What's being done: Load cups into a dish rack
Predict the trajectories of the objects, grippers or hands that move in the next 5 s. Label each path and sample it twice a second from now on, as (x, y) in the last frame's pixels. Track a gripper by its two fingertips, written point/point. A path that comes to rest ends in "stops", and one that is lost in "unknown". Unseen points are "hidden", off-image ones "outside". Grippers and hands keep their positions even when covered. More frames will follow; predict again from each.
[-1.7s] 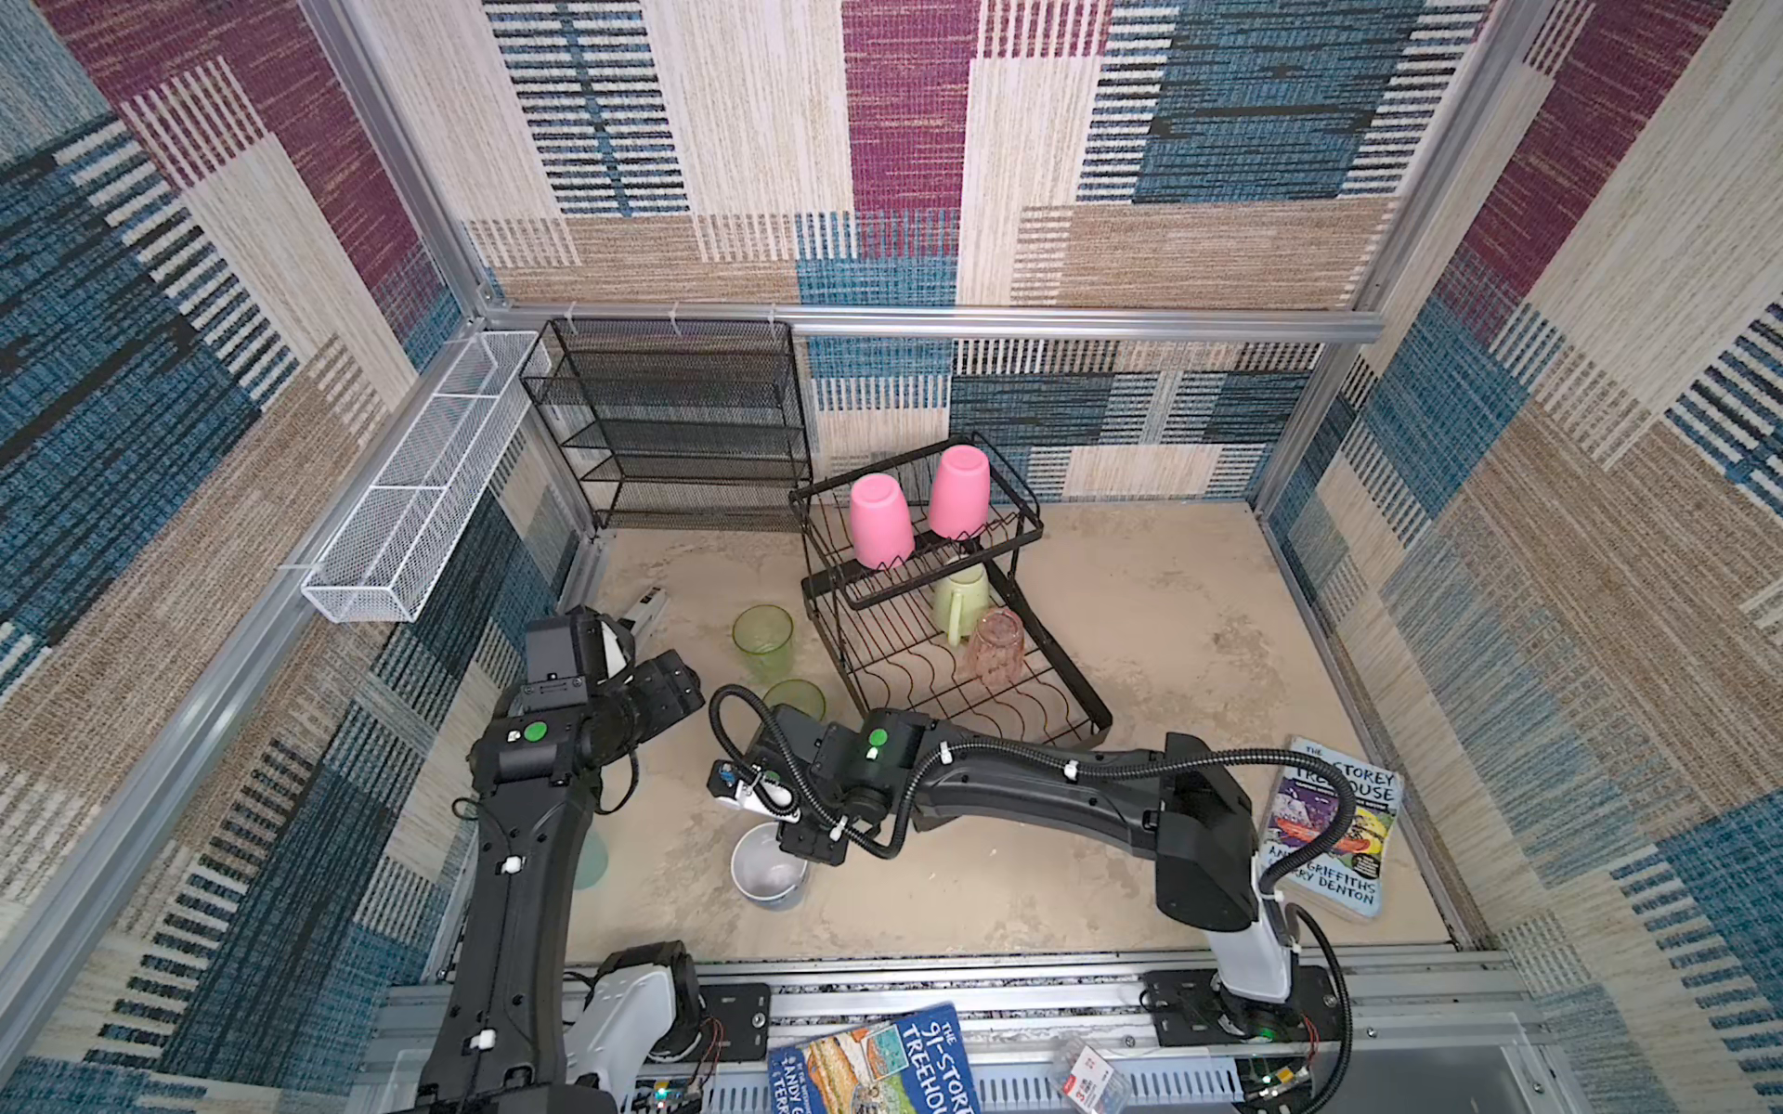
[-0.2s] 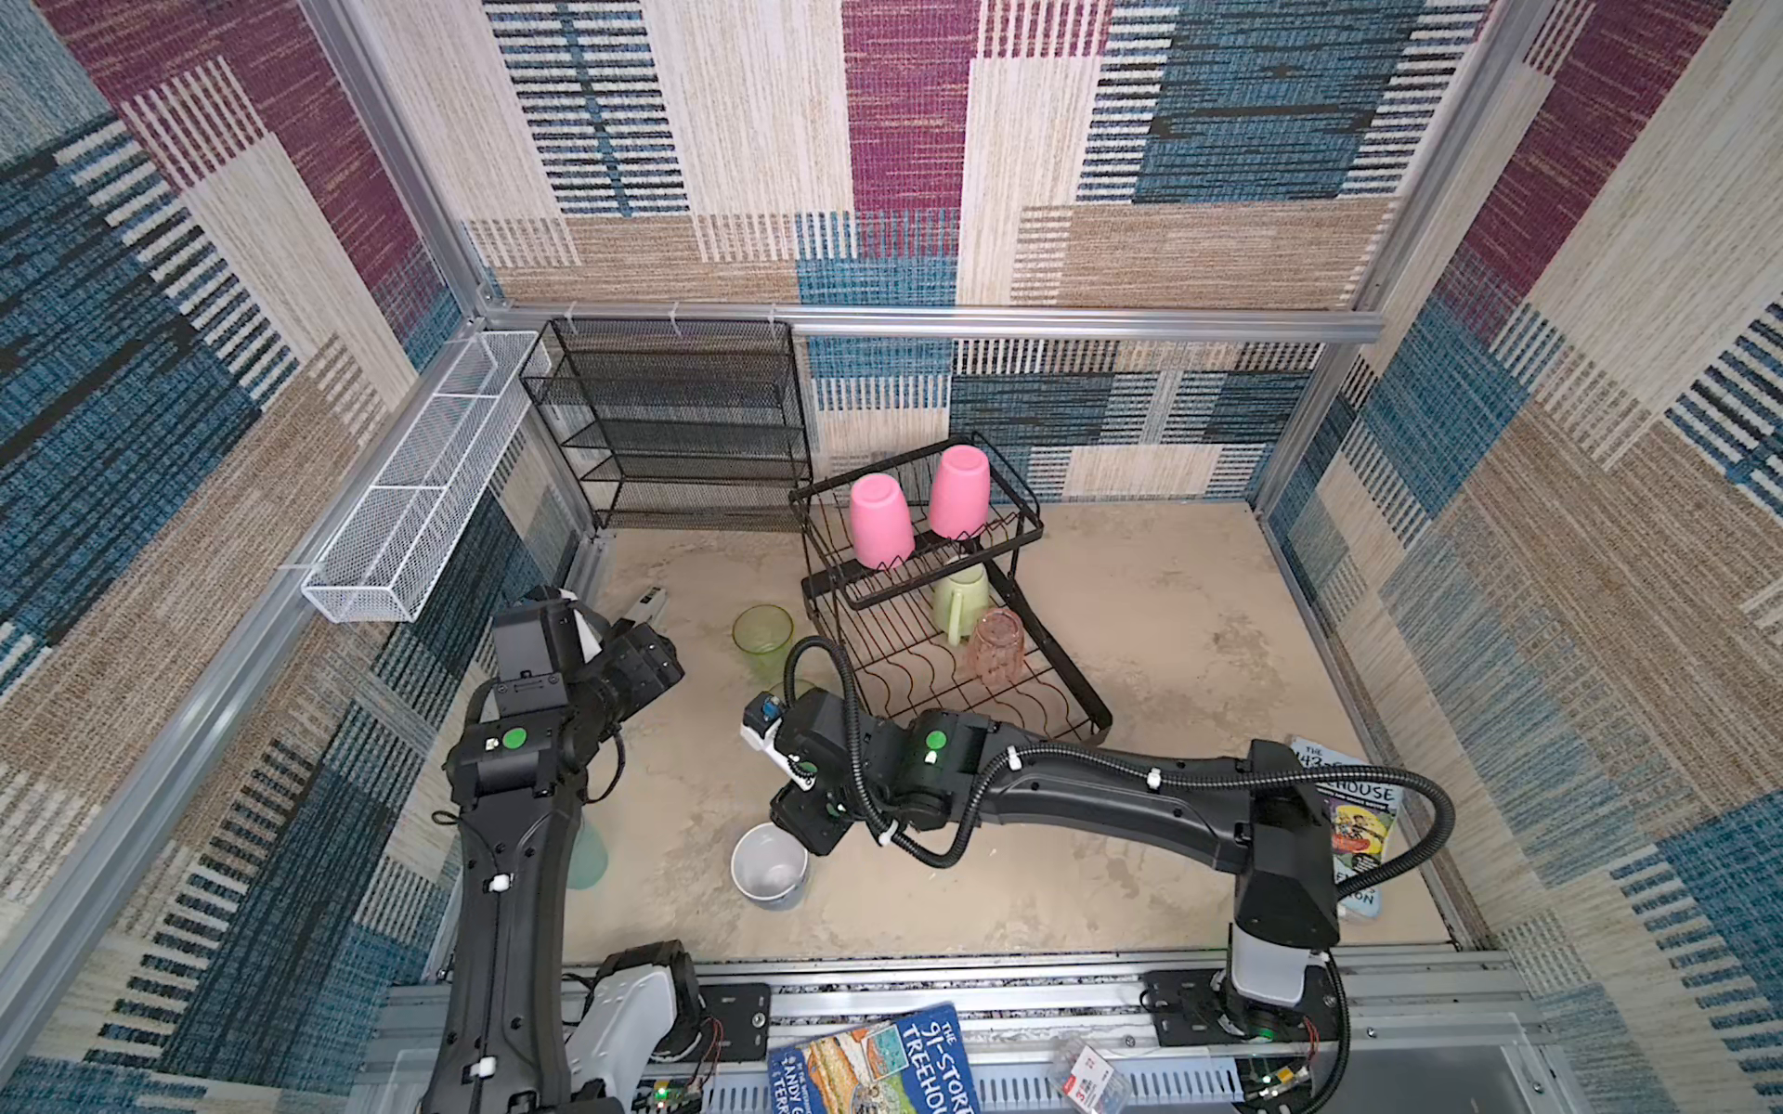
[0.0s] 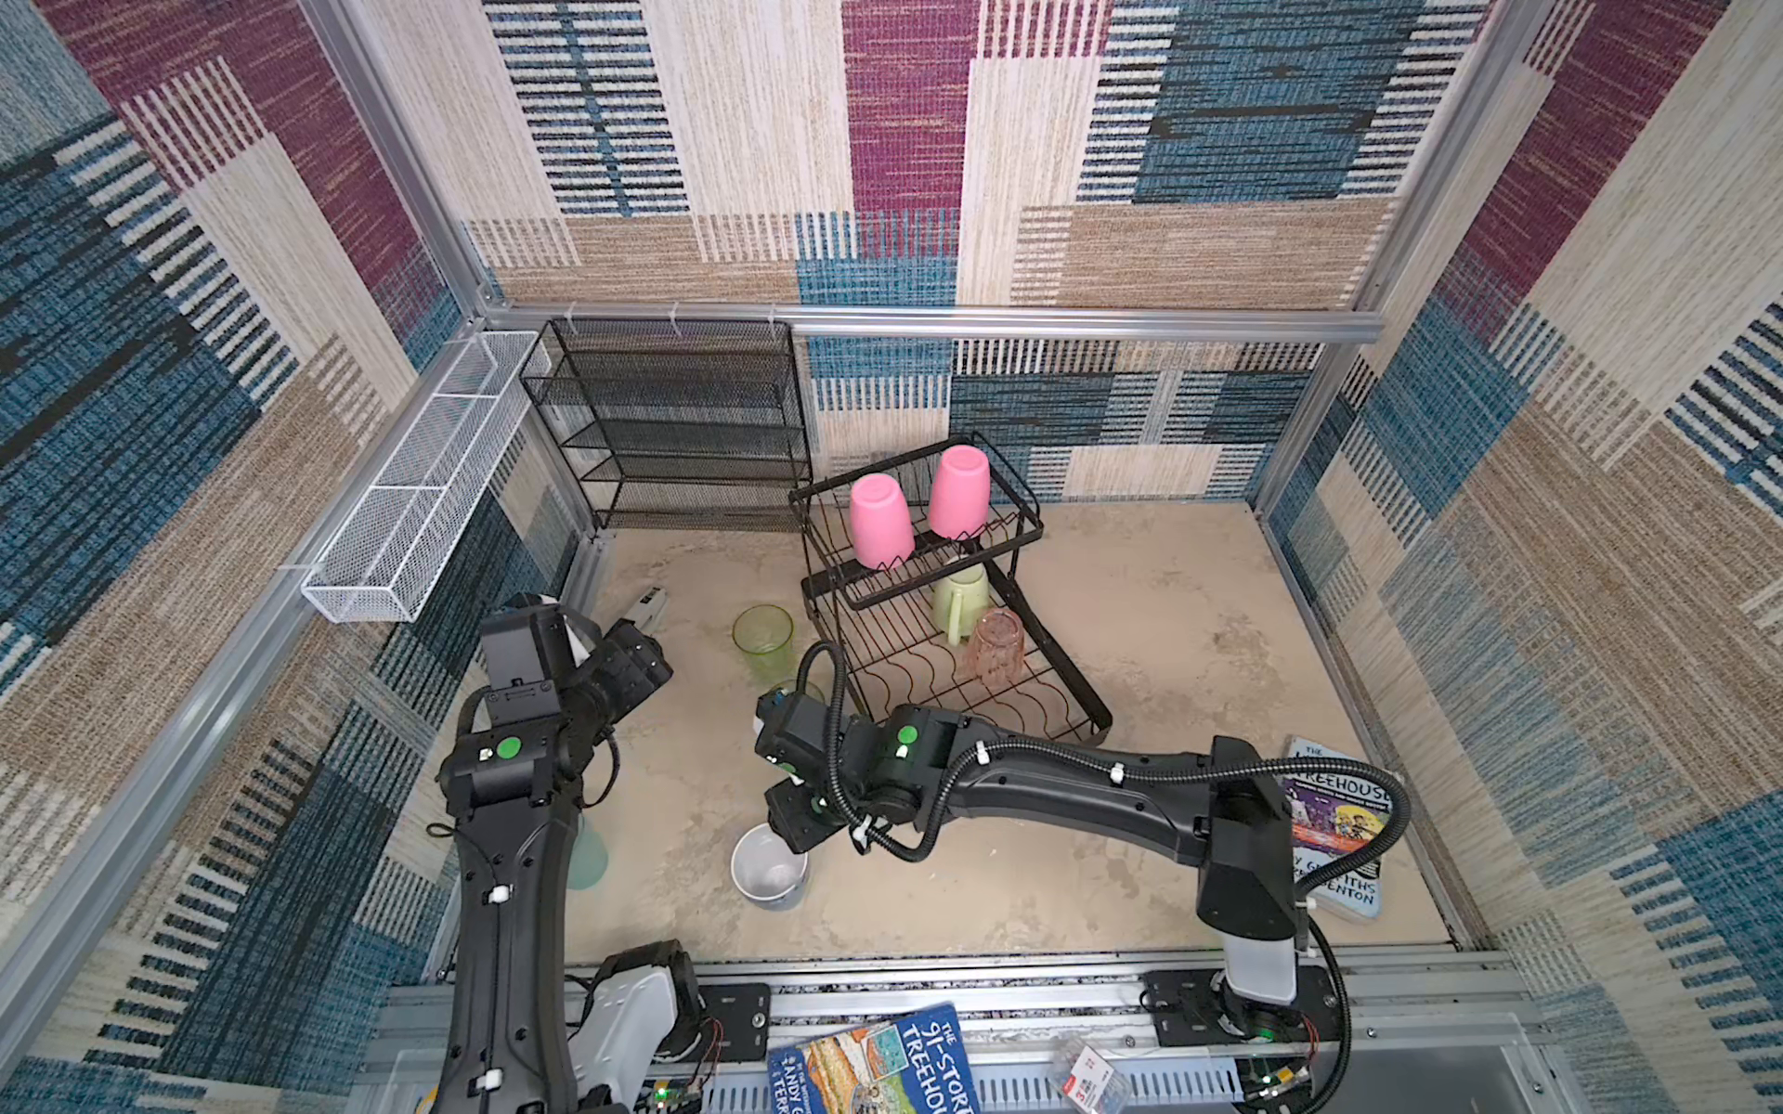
blue mug: (772, 866) (772, 866) (772, 866) (772, 866) (772, 866) (793, 838) (824, 796) (845, 761) (837, 744) (829, 726) (832, 730)
robot's left gripper: (604, 689)/(657, 645) (585, 701)/(635, 653) (572, 706)/(618, 654) (570, 710)/(615, 658) (570, 712)/(614, 659) (570, 713)/(613, 660) (580, 712)/(621, 659) (606, 695)/(643, 644) (658, 692)/(689, 644) (730, 705)/(762, 657) (763, 714)/(796, 664)
robot's right gripper: (772, 824)/(804, 805) (808, 839)/(841, 836) (791, 841)/(826, 847) (788, 850)/(822, 856) (794, 859)/(819, 863) (803, 861)/(808, 862) (824, 822)/(829, 822) (887, 757)/(892, 755) (876, 728)/(880, 725) (866, 718)/(870, 714) (860, 716)/(864, 712)

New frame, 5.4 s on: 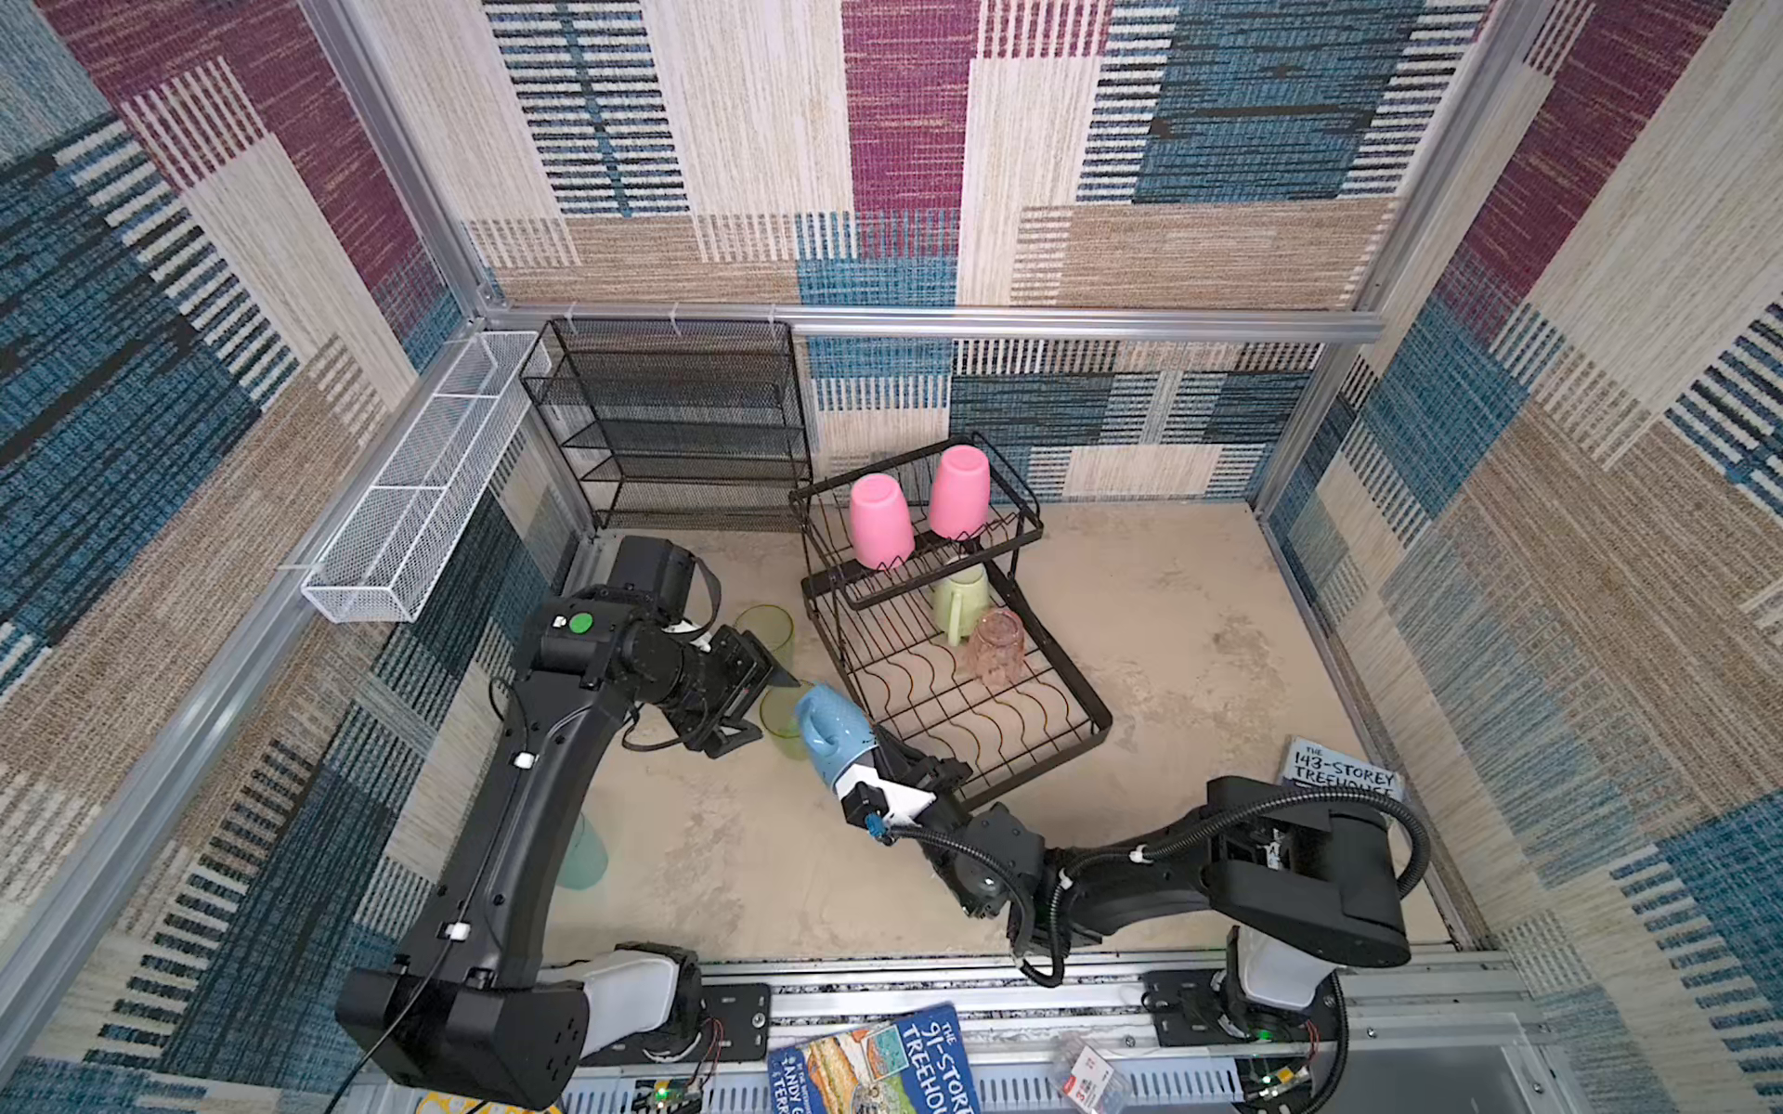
blue mug: (836, 735) (839, 738) (835, 736) (831, 737) (832, 740) (833, 741) (833, 734) (822, 710) (825, 707) (833, 710) (890, 706)
robot's left gripper: (763, 731)/(798, 684) (776, 763)/(818, 723) (790, 755)/(825, 724) (807, 752)/(831, 730) (812, 756)/(827, 742) (815, 757)/(825, 748) (812, 748)/(823, 739) (798, 722)/(809, 713) (778, 712)/(789, 705) (802, 725)/(815, 723) (869, 732)/(883, 735)
robot's right gripper: (872, 732)/(876, 728) (877, 733)/(880, 730) (870, 734)/(874, 731) (865, 737)/(869, 733) (867, 738)/(870, 734) (869, 743)/(872, 739) (866, 742)/(872, 735) (852, 743)/(883, 715) (890, 734)/(932, 699) (972, 640)/(1019, 621) (1029, 601)/(1071, 598)

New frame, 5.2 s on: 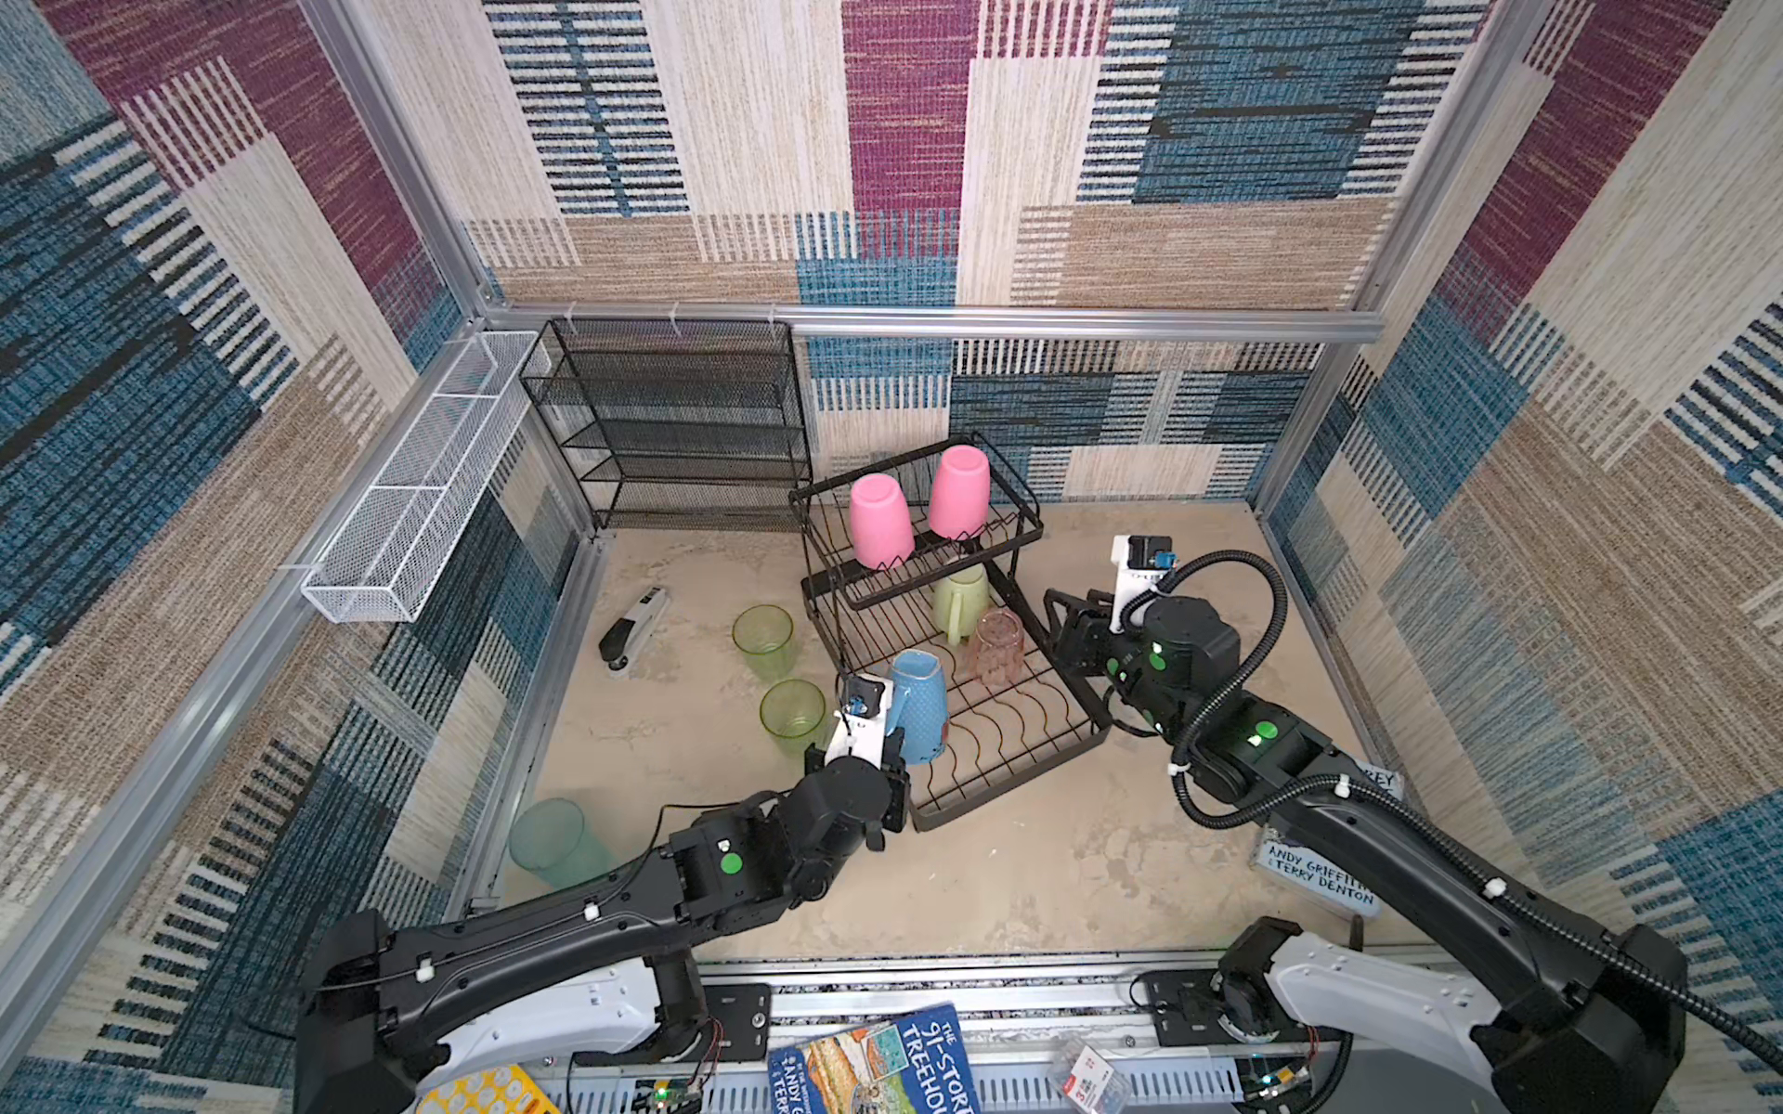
blue mug: (914, 705) (923, 685) (919, 669) (916, 649) (912, 631) (906, 615) stops
robot's left gripper: (888, 728)/(901, 732) (912, 712)/(925, 716) (907, 693)/(919, 694) (906, 675)/(917, 676) (899, 651)/(911, 650) (902, 632)/(913, 632) (895, 618)/(906, 617) (892, 613)/(903, 612) (893, 614)/(906, 613) (893, 616)/(911, 615) (901, 623)/(938, 625)

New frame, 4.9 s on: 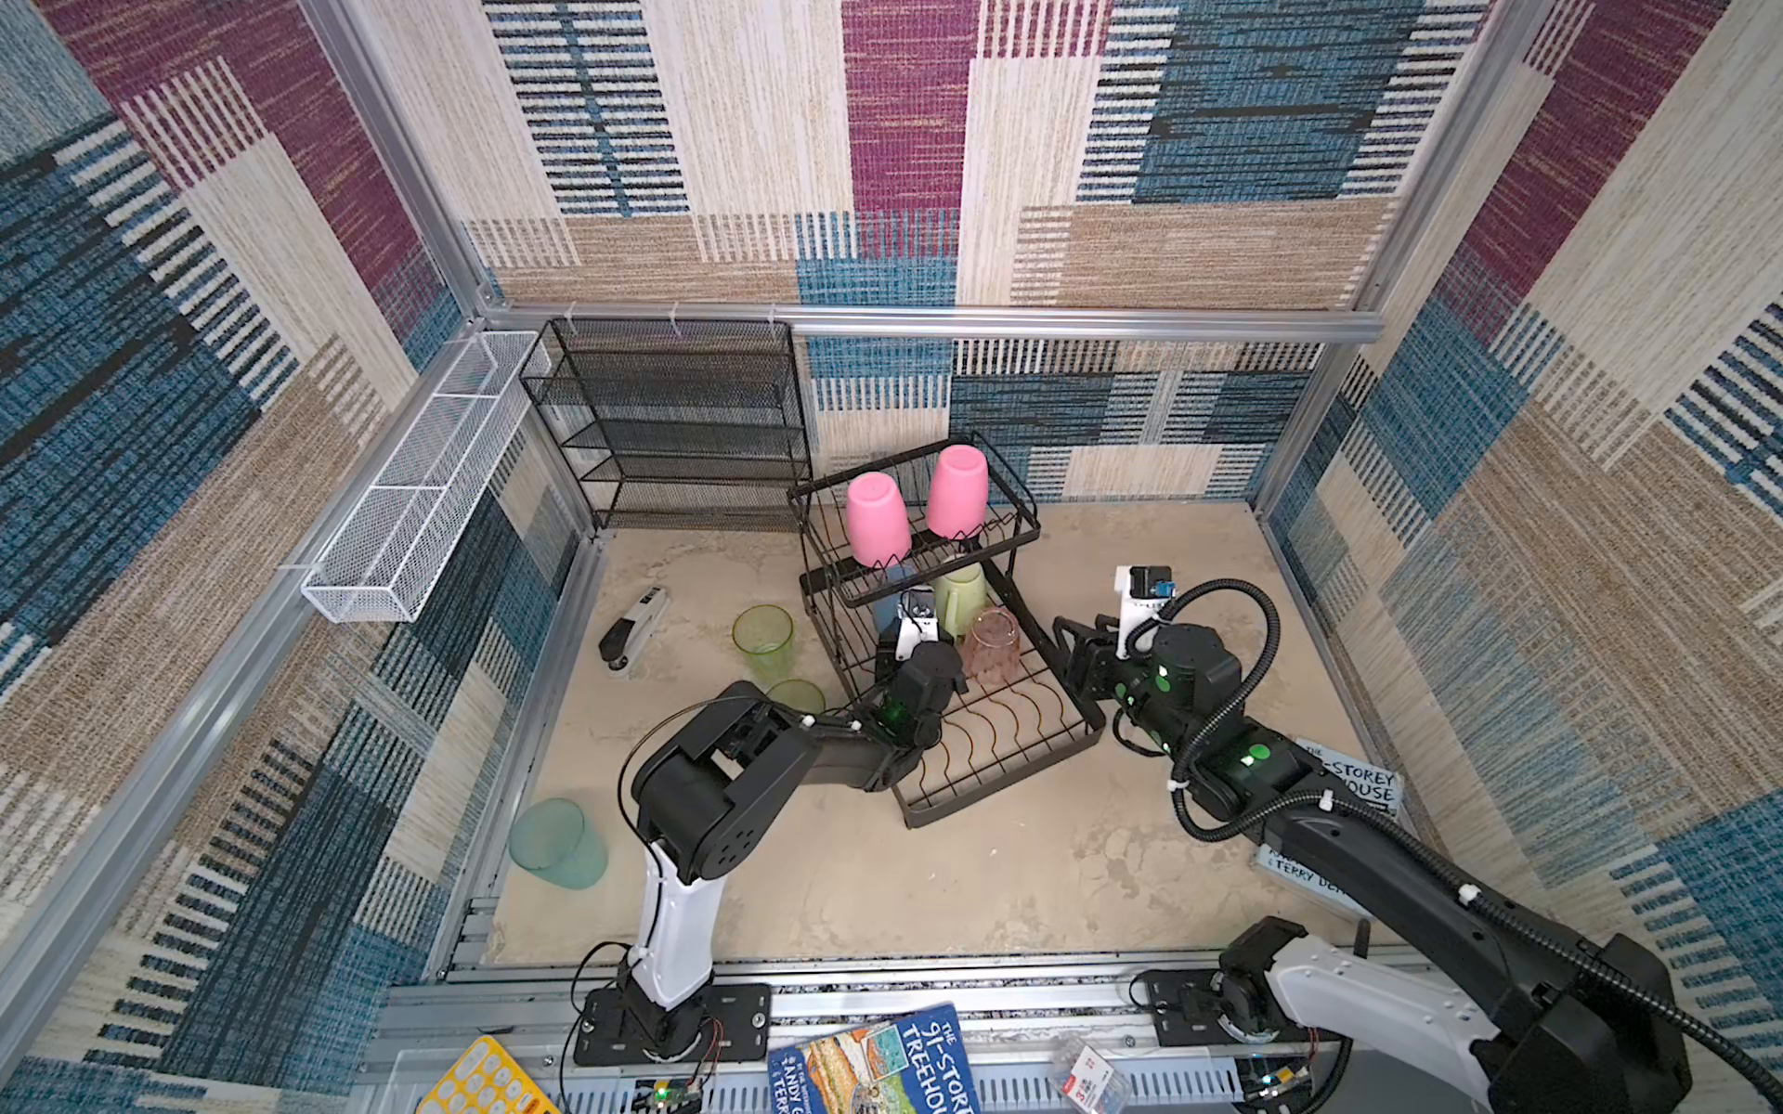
translucent green cup: (794, 719) (794, 719) (794, 719) (794, 719) (794, 719) hidden (794, 719) (794, 719) (794, 719) (814, 711) (863, 691)
robot's left gripper: (898, 621)/(934, 623) (904, 628)/(948, 633) (898, 630)/(958, 642) (874, 658)/(935, 677) (812, 704)/(869, 723) (748, 718)/(802, 716) (751, 744)/(783, 734) (754, 733)/(780, 723) (762, 729)/(773, 725) (759, 730)/(764, 728) (782, 738)/(787, 737)
robot's right gripper: (1056, 622)/(1097, 620) (1061, 620)/(1105, 617) (1058, 618)/(1120, 614) (1060, 618)/(1124, 613) (1019, 639)/(1081, 625) (991, 665)/(1047, 644) (957, 696)/(1007, 669) stops

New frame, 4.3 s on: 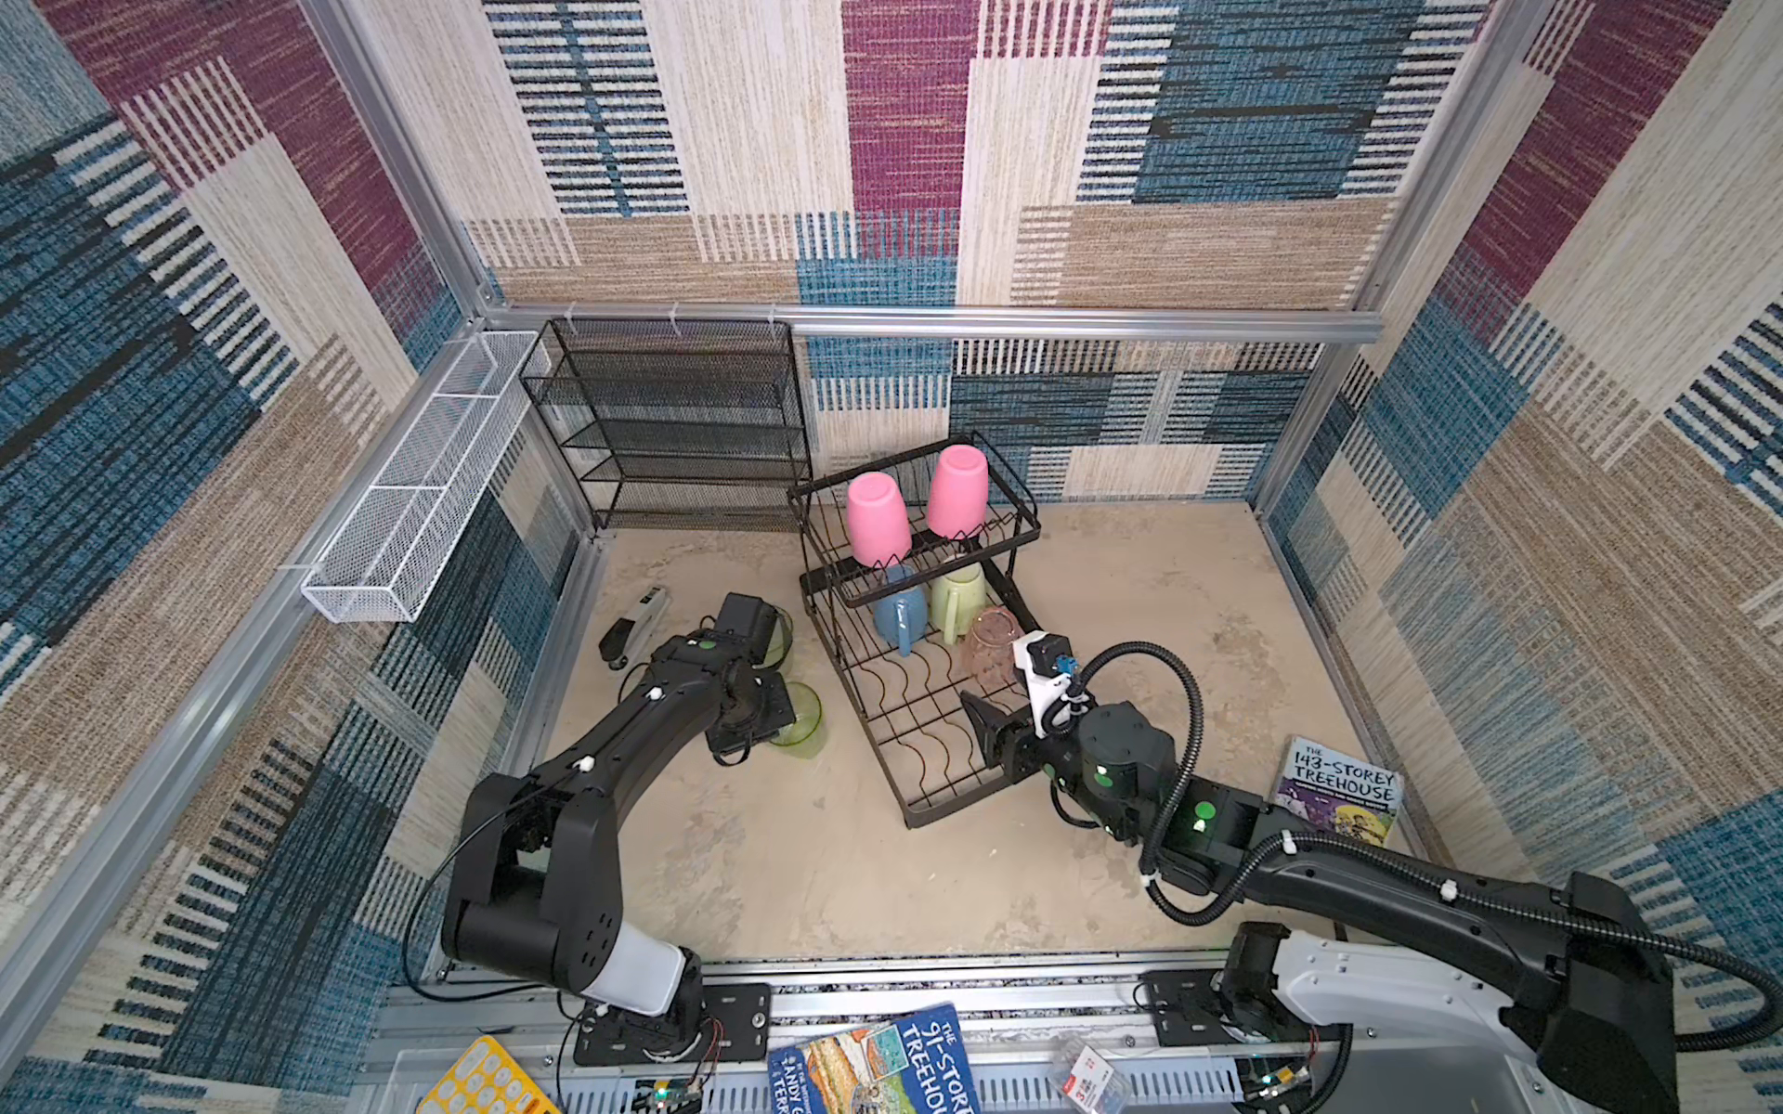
translucent green cup: (794, 719) (843, 699) (892, 680) (942, 660) (991, 626) (1040, 591) (1084, 574) (1113, 575) (1126, 567) (1127, 592) (1099, 647)
robot's left gripper: (764, 732)/(768, 730) (764, 737)/(769, 735) (826, 729)/(831, 728) (908, 658)/(913, 658) (972, 593)/(977, 592) (1023, 569)/(1027, 568) (1051, 571)/(1055, 571) (1081, 570)/(1085, 571) (1089, 569)/(1104, 569) (1073, 574)/(1097, 574) (1026, 590)/(1052, 590)
robot's right gripper: (962, 697)/(1013, 671) (955, 697)/(1005, 674) (983, 657)/(1028, 650) (1057, 591)/(1080, 609) (1110, 563)/(1107, 598) (1118, 547)/(1101, 596) (1120, 530)/(1097, 582) (1132, 526)/(1111, 571) (1145, 522)/(1128, 564) (1164, 509)/(1161, 545) (1149, 540)/(1159, 556)

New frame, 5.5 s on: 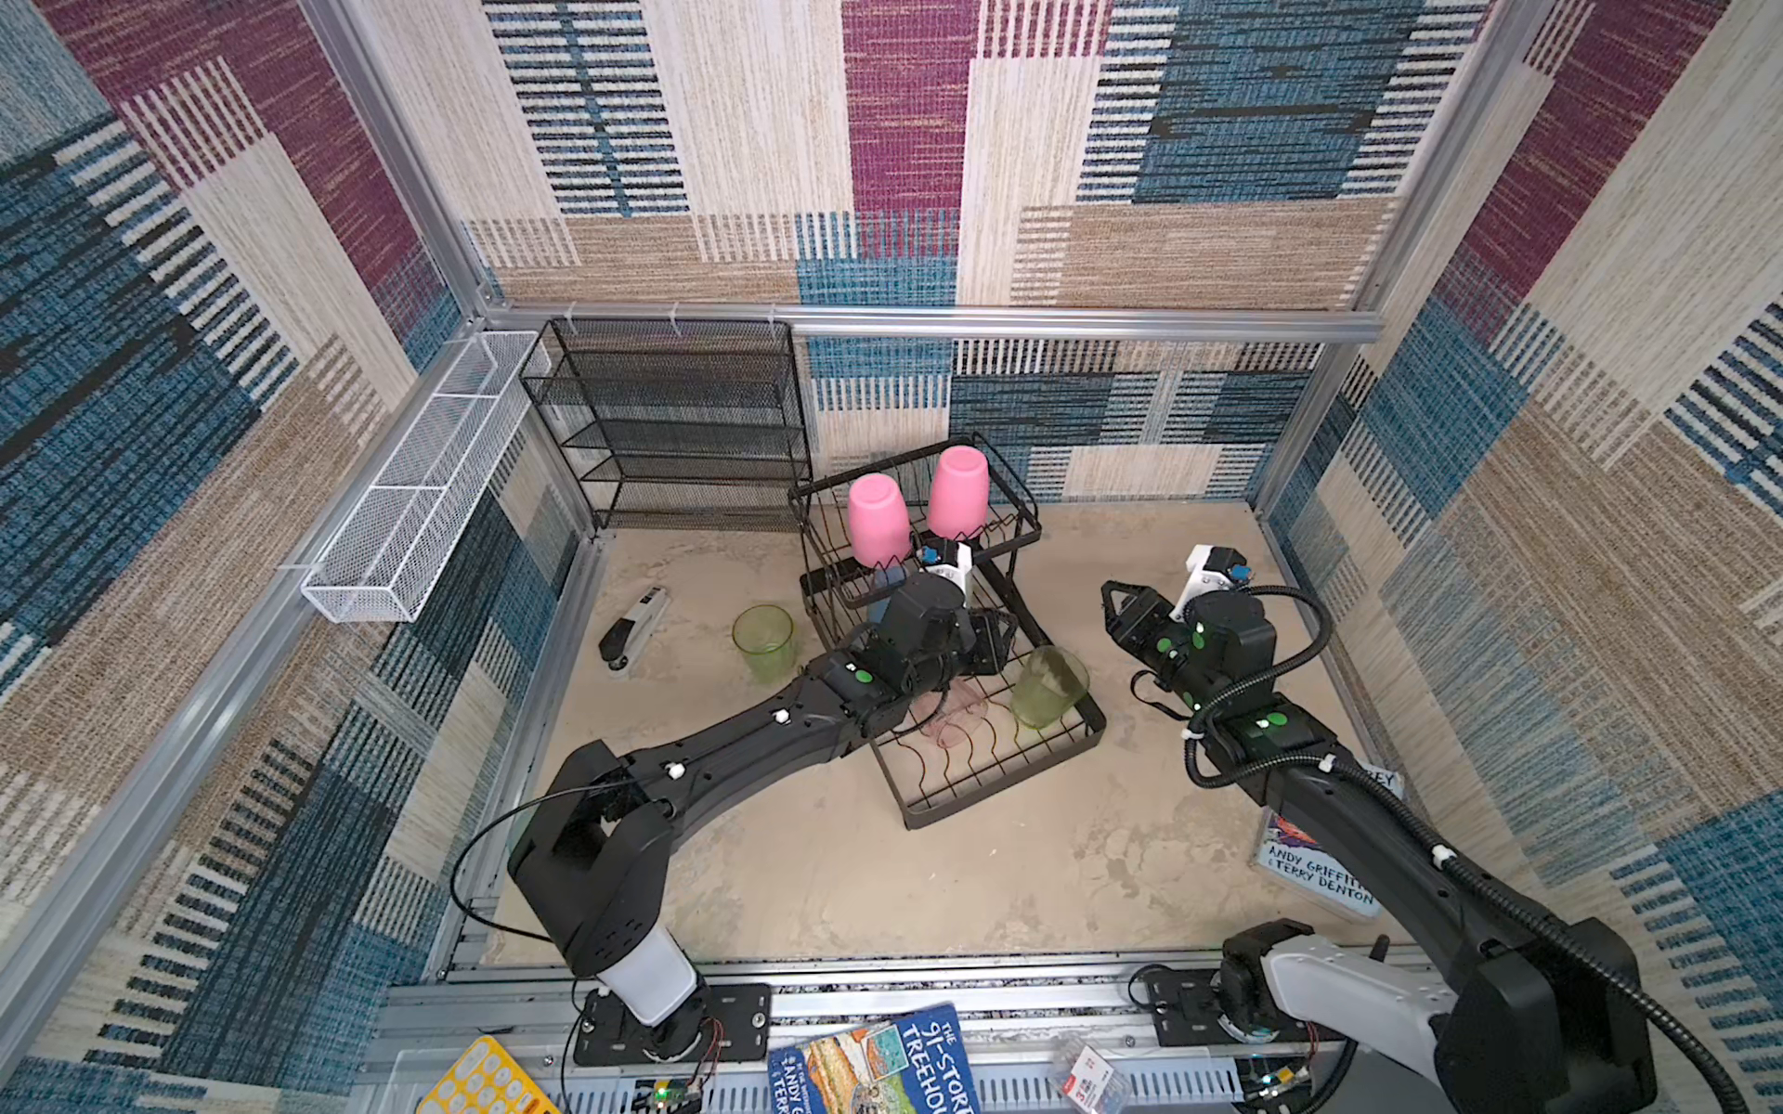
translucent pink cup: (953, 707) (939, 719) (925, 730) stops
robot's left gripper: (991, 624)/(1017, 622) (984, 628)/(1010, 627) (976, 631)/(1002, 630) (956, 648)/(984, 647) (920, 677)/(958, 677) (904, 692)/(950, 696) (903, 696)/(949, 701) (911, 700)/(957, 703) (916, 707)/(962, 709) (922, 706)/(967, 708) (950, 719)/(988, 702)
robot's right gripper: (1106, 585)/(1125, 599) (1103, 586)/(1125, 599) (1081, 596)/(1105, 606) (1048, 622)/(1076, 627) (1026, 650)/(1061, 649) (1019, 672)/(1051, 669) (1019, 683)/(1040, 679) (1029, 671)/(1031, 670) (1027, 680)/(1053, 675) (1030, 677)/(1034, 676) (1041, 664)/(1044, 663)

